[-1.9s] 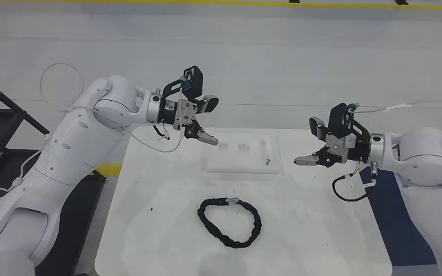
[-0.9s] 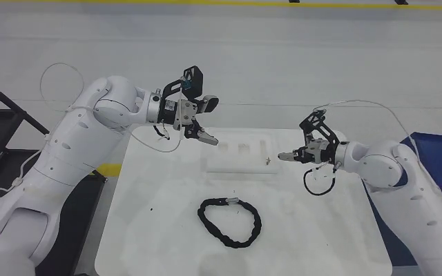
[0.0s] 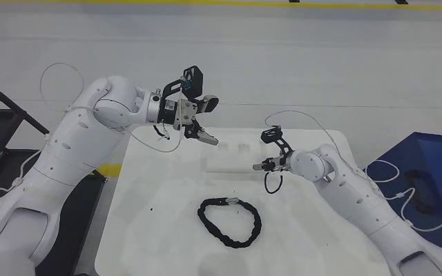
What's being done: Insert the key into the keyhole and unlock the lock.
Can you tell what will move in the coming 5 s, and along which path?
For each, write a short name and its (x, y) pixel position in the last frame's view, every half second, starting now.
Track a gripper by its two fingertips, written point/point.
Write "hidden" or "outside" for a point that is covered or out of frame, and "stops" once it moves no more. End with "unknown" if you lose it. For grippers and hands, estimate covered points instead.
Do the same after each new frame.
small silver key: (268, 161) (268, 161) (268, 161) (268, 161) (268, 160) (268, 159) (268, 156) (266, 148) (270, 139) (287, 133) (297, 129)
robot's right gripper: (252, 168)/(280, 157) (246, 170)/(273, 158) (251, 166)/(272, 158) (258, 163)/(270, 160) (265, 163)/(268, 162) (267, 162)/(267, 162) (270, 153)/(270, 153) (265, 147)/(265, 147) (272, 136)/(272, 136) (298, 129)/(298, 129) (301, 127)/(301, 127)

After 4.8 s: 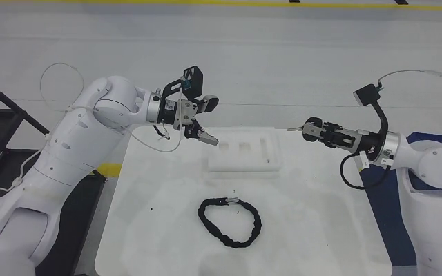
robot's left gripper: (217, 103)/(217, 146) (219, 109)/(218, 151) (217, 147)/(217, 185) (223, 165)/(220, 203) (224, 172)/(218, 209) (224, 168)/(223, 205) (224, 178)/(219, 217) (228, 181)/(225, 219) (231, 187)/(229, 213) (234, 195)/(233, 208) (240, 195)/(240, 197)

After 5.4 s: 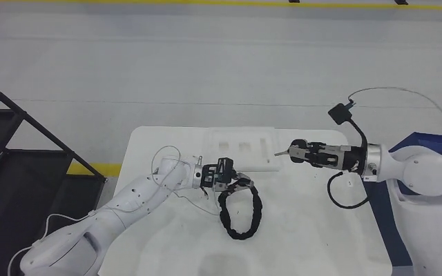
small silver key: (284, 152) (287, 156) (289, 160) (294, 162) (293, 162) (286, 163) stops
black chain lock: (241, 209) (248, 200) (255, 190) (260, 181) (264, 178) (268, 181) stops
robot's left gripper: (251, 184)/(251, 185) (265, 175)/(265, 177) (264, 173)/(264, 174) (262, 164)/(262, 165) (269, 162)/(270, 164) (277, 164)/(278, 166) (278, 165)/(279, 166) stops
robot's right gripper: (286, 151)/(286, 151) (285, 167)/(285, 166) (293, 160)/(293, 160) (292, 161)/(293, 161) (294, 159)/(294, 159) (284, 163)/(284, 163) (285, 165)/(286, 165) (285, 164)/(286, 164) (287, 163)/(287, 163) (286, 164)/(287, 163) (285, 160)/(285, 160)

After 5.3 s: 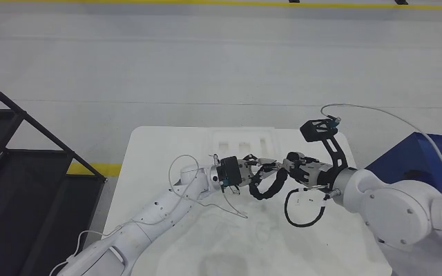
robot's left gripper: (279, 165)/(279, 166) (280, 166)/(280, 167) (282, 168)/(282, 170) (279, 164)/(279, 166) (272, 158)/(272, 159) (273, 158)/(273, 159) (275, 161)/(275, 162) (276, 161)/(276, 163) (276, 164)/(276, 166) (274, 166)/(274, 168) (273, 168)/(273, 170)
robot's right gripper: (283, 161)/(283, 161) (280, 163)/(281, 162) (279, 163)/(279, 163) (265, 159)/(293, 149) (269, 183)/(295, 143) (270, 190)/(294, 149) (266, 194)/(284, 147) (266, 201)/(282, 154) (271, 192)/(286, 142) (275, 178)/(281, 150) (279, 171)/(282, 156)

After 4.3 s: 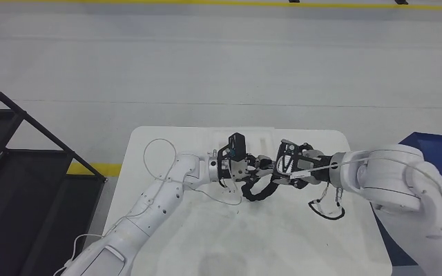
small silver key: (280, 164) (279, 165) (279, 167) (280, 166) (281, 166) (282, 165) (281, 162) (280, 159) (273, 157) (260, 158) (260, 181)
black chain lock: (261, 181) (261, 182) (260, 183) (261, 183) (262, 183) (262, 183) (262, 183) (263, 183) (263, 184) (263, 186) (264, 195)
robot's left gripper: (275, 166)/(275, 168) (273, 167)/(273, 169) (273, 170)/(274, 171) (274, 170)/(274, 172) (275, 171)/(275, 173) (275, 170)/(275, 172) (274, 167)/(274, 168) (276, 164)/(276, 166) (271, 159)/(271, 161) (253, 164)/(253, 165) (251, 185)/(251, 186)
robot's right gripper: (274, 186)/(285, 142) (279, 173)/(283, 153) (277, 173)/(279, 158) (276, 170)/(279, 160) (277, 165)/(278, 164) (273, 179)/(290, 151) (277, 179)/(295, 147) (270, 182)/(281, 158) (271, 171)/(271, 170) (281, 178)/(282, 177) (274, 200)/(285, 169)

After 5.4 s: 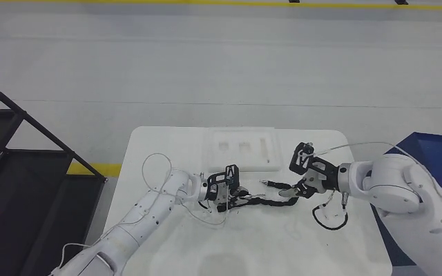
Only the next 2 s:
small silver key: (258, 196) (272, 222) stops
robot's left gripper: (249, 196)/(249, 200) (249, 162)/(251, 201) (234, 114)/(238, 154) (220, 81)/(224, 122) (215, 78)/(219, 118)
robot's right gripper: (279, 197)/(294, 156) (273, 192)/(284, 149) (278, 163)/(287, 119) (293, 139)/(300, 95) (292, 139)/(299, 96)

